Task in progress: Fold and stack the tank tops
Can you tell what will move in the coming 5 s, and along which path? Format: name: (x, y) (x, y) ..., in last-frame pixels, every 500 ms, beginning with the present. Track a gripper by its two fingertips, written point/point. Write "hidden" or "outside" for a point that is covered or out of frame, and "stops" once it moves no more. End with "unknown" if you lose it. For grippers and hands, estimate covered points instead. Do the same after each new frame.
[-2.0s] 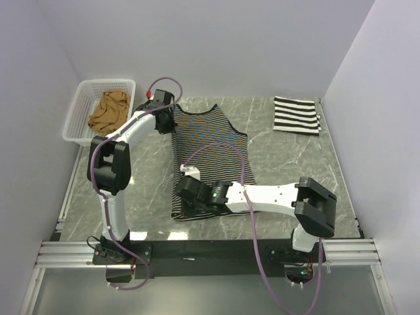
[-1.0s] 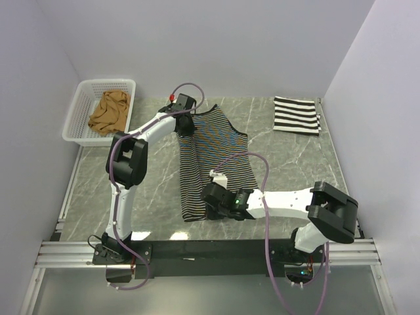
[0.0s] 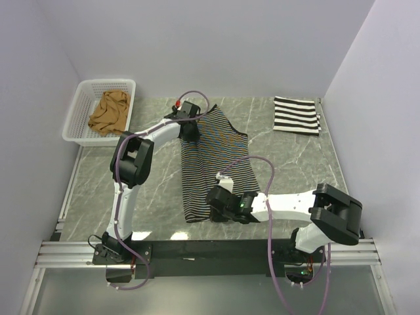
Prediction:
thin-striped tank top: (217, 165) (217, 165) (216, 167) (210, 173) (204, 173) (203, 173) (203, 173) (203, 173) (203, 174) stops
robot's left gripper: (196, 140)/(198, 139) (187, 126)/(191, 124) (181, 137)/(182, 136) (179, 130)/(180, 130) (177, 122)/(185, 120) (184, 100)/(191, 97) (221, 183)/(226, 183) (229, 219)/(234, 220) (238, 224)/(245, 226) (233, 227)/(241, 230) (234, 232)/(234, 232)
robot's right gripper: (210, 217)/(210, 217) (208, 207)/(214, 206) (196, 212)/(201, 210) (178, 222)/(183, 219) (164, 208)/(173, 204) (234, 151)/(243, 153) (243, 153)/(250, 156) (241, 151)/(247, 153) (246, 152)/(246, 152) (250, 159)/(250, 159) (252, 158)/(252, 158)

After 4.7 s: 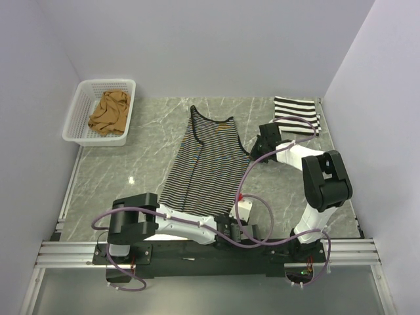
robot's left gripper: (232, 230)/(238, 233) (236, 233)/(236, 233) (227, 225)/(227, 225) (206, 218)/(206, 218) (193, 219)/(193, 219) (190, 223)/(191, 223) (199, 209)/(201, 209) (210, 216)/(210, 216) (212, 221)/(212, 221) (214, 223)/(214, 223) (212, 213)/(213, 213)
robot's right gripper: (251, 158)/(251, 158) (254, 157)/(254, 157) (256, 151)/(256, 151) (229, 140)/(229, 140) (214, 142)/(214, 142) (212, 142)/(215, 143) (220, 132)/(224, 132) (233, 138)/(233, 138) (230, 132)/(230, 132) (229, 125)/(229, 125) (234, 126)/(236, 126)

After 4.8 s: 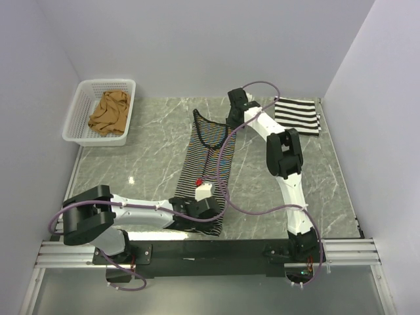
thin-striped tank top: (204, 176) (204, 176) (204, 175) (208, 166) (213, 162) stops
robot's left gripper: (212, 223)/(212, 223) (194, 187)/(199, 186) (181, 157)/(185, 156) (182, 139)/(187, 138) (175, 118)/(179, 116) (178, 149)/(184, 146) (179, 205)/(189, 201) (181, 210)/(188, 206) (184, 211)/(190, 208) (189, 211)/(189, 211) (192, 227)/(192, 227)
robot's right gripper: (232, 127)/(232, 127) (231, 135)/(237, 137) (223, 152)/(229, 154) (223, 138)/(229, 139) (230, 138)/(238, 139) (238, 166)/(248, 168) (239, 208)/(248, 210) (236, 210)/(245, 213) (237, 212)/(242, 214) (237, 213)/(237, 213) (239, 226)/(239, 226)

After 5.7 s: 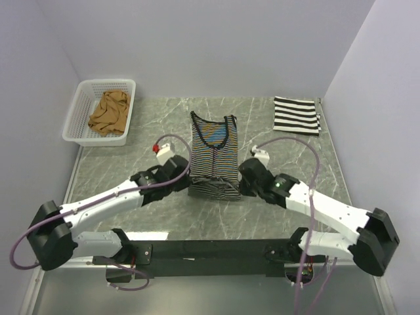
thin-striped tank top: (215, 159) (213, 150) (213, 150) (213, 150) (212, 174) (212, 188) stops
robot's left gripper: (190, 178)/(190, 178) (191, 142)/(194, 141) (185, 143)/(190, 139) (200, 171)/(201, 171) (201, 206)/(201, 206) (176, 172)/(178, 171) (177, 153)/(177, 153) (189, 144)/(189, 144) (194, 145)/(194, 145) (192, 140)/(198, 136) (182, 190)/(193, 183)
robot's right gripper: (240, 187)/(240, 187) (234, 148)/(235, 148) (237, 149)/(245, 150) (226, 172)/(231, 172) (227, 203)/(232, 203) (226, 200)/(233, 200) (224, 190)/(231, 190) (225, 188)/(232, 188) (225, 188)/(231, 189) (229, 189)/(237, 190) (240, 213)/(249, 215)

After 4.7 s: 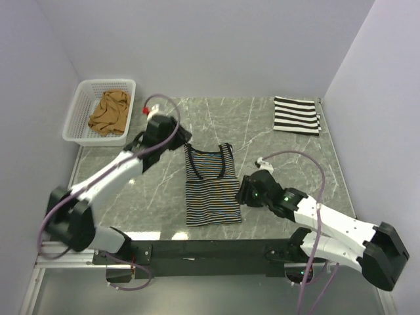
thin-striped tank top: (212, 188) (212, 188) (212, 188) (212, 188) (212, 191) (212, 196) (212, 192) (208, 179) (206, 169) stops
robot's left gripper: (185, 139)/(192, 135) (180, 210)/(190, 204) (179, 228)/(188, 223) (181, 227)/(190, 222) (188, 224)/(188, 224) (188, 235)/(188, 235) (189, 219)/(189, 219) (181, 173)/(181, 173) (182, 141)/(190, 135) (174, 148)/(183, 142) (174, 166)/(182, 161)
robot's right gripper: (236, 197)/(245, 199) (240, 218)/(248, 221) (238, 221)/(243, 223) (238, 223)/(239, 224) (241, 224)/(241, 224) (240, 232)/(240, 232) (237, 214)/(237, 214) (235, 182)/(235, 182) (229, 148)/(236, 151) (233, 170)/(246, 174) (222, 171)/(234, 176)

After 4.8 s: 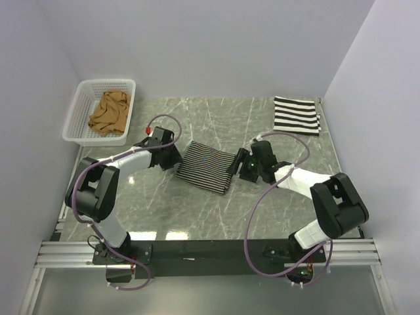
thin-striped tank top: (207, 167) (207, 167) (213, 157) (220, 146) (249, 120) (271, 106) (281, 103) (284, 103) (289, 108) (293, 111) (294, 116)
robot's left gripper: (174, 165)/(182, 161) (176, 167)/(182, 163) (175, 166)/(184, 160) (161, 142)/(172, 136) (164, 154)/(175, 149) (166, 161)/(176, 158) (165, 163)/(175, 160) stops
robot's right gripper: (227, 171)/(239, 176) (223, 171)/(233, 175) (227, 169)/(227, 169) (238, 138)/(238, 138) (263, 106)/(263, 106) (288, 95)/(288, 95) (290, 90)/(290, 90) (296, 90)/(296, 90) (308, 102)/(308, 102) (313, 109)/(313, 109) (310, 112)/(324, 117)

